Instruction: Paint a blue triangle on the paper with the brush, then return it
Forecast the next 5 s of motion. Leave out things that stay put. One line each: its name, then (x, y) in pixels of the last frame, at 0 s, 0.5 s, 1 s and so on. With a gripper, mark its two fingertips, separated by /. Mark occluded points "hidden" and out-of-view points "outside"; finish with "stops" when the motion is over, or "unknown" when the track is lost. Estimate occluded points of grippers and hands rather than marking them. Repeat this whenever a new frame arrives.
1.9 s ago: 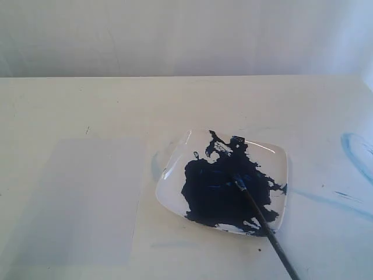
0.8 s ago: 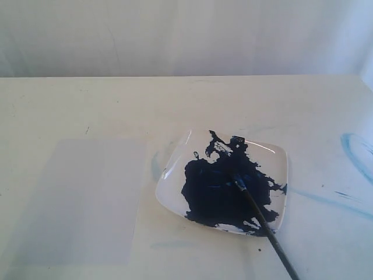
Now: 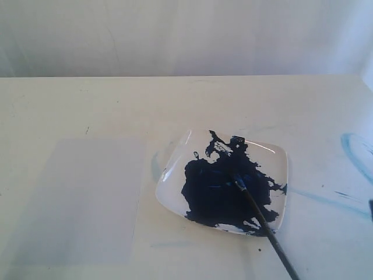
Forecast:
black-handled paintbrush: (268, 232) (268, 232) (264, 231) (260, 231) (256, 230) (247, 230) (238, 230) stops
robot's right gripper: outside (310, 274)/(310, 274) (321, 262)/(321, 262) outside (268, 256)/(268, 256) (258, 255)/(258, 255) (228, 239)/(228, 239) (252, 245)/(252, 245) (250, 256)/(227, 240) (240, 258)/(218, 243) (241, 263)/(218, 248)

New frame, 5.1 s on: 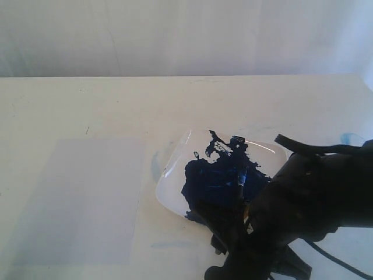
black-handled paintbrush: (236, 230) (237, 230) (238, 228) (236, 228) (213, 225) (194, 134) (201, 93) (208, 78) (227, 65) (243, 69) (258, 76)
robot's right gripper: (241, 263)/(218, 249) (241, 265)/(219, 251) (234, 257)/(226, 253) (230, 252)/(223, 248) (211, 237)/(205, 230) (184, 145)/(185, 135) (188, 97)/(193, 89) (198, 75)/(204, 68) (208, 46)/(213, 42) (261, 67)/(264, 64) (258, 79)/(260, 75)

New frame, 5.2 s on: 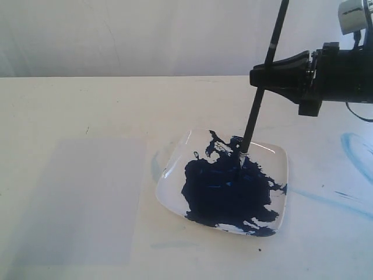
black-handled paintbrush: (263, 79) (227, 77) (226, 76) (226, 76) (226, 76) (226, 76) (226, 76) (226, 76) (226, 76) (227, 79) (228, 85)
robot's left gripper: outside outside outside outside outside outside outside (55, 148)/(56, 148) (51, 179)/(53, 179) (46, 190)/(48, 190) (44, 188)/(45, 188)
robot's right gripper: (250, 82)/(252, 78) (218, 67)/(220, 64) (218, 66)/(220, 63) (218, 66)/(220, 63) (218, 66)/(220, 63) (218, 66)/(220, 63) (218, 66)/(220, 63) (218, 66)/(220, 63) (218, 66)/(220, 63) (217, 74)/(219, 70) (217, 86)/(219, 81)

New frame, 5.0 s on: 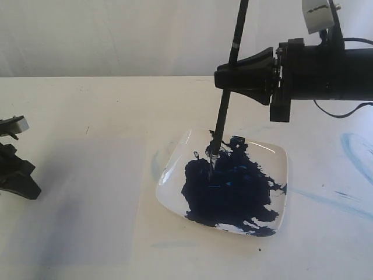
black-handled paintbrush: (228, 83) (196, 88) (153, 83) (115, 84) (78, 85) (56, 85) (64, 85) (69, 87) (70, 92) stops
robot's right gripper: (217, 83)/(219, 79) (202, 78)/(204, 73) (143, 80)/(146, 75) (96, 88)/(98, 83) (60, 86)/(64, 81) (34, 85)/(39, 80) (49, 74)/(55, 70) (56, 78)/(62, 75) stops

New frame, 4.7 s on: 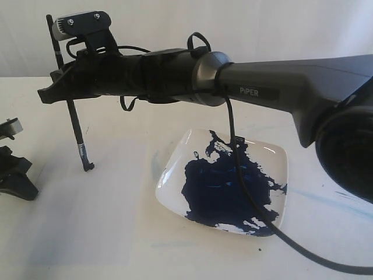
black-handled paintbrush: (68, 93) (67, 94) (59, 99) (51, 102) (43, 106) (39, 103) (38, 99) (39, 100) (40, 103) (42, 105) (44, 107)
robot's right gripper: (54, 80)/(61, 77) (53, 81)/(59, 79) (43, 86)/(49, 83) (34, 89)/(41, 87) (25, 94)/(31, 91) (22, 95)/(29, 92) (22, 88)/(29, 85) (21, 85)/(28, 82) (24, 91)/(31, 88) (25, 92)/(32, 89) (28, 95)/(35, 92)

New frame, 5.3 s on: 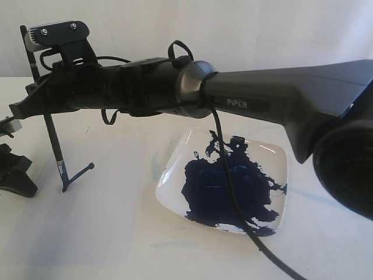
black-handled paintbrush: (45, 107) (46, 108) (47, 109) (48, 109) (48, 109) (50, 111) (52, 111) (54, 110) (68, 111) (76, 110) (85, 109)
robot's right gripper: (29, 95)/(36, 92) (31, 99)/(37, 96) (32, 100)/(39, 97) (31, 96)/(37, 93) (32, 98)/(38, 95) (34, 101)/(41, 98) (36, 97)/(42, 94) (39, 98)/(46, 95) (55, 101)/(61, 98) (62, 99)/(68, 96) (71, 99)/(77, 96)

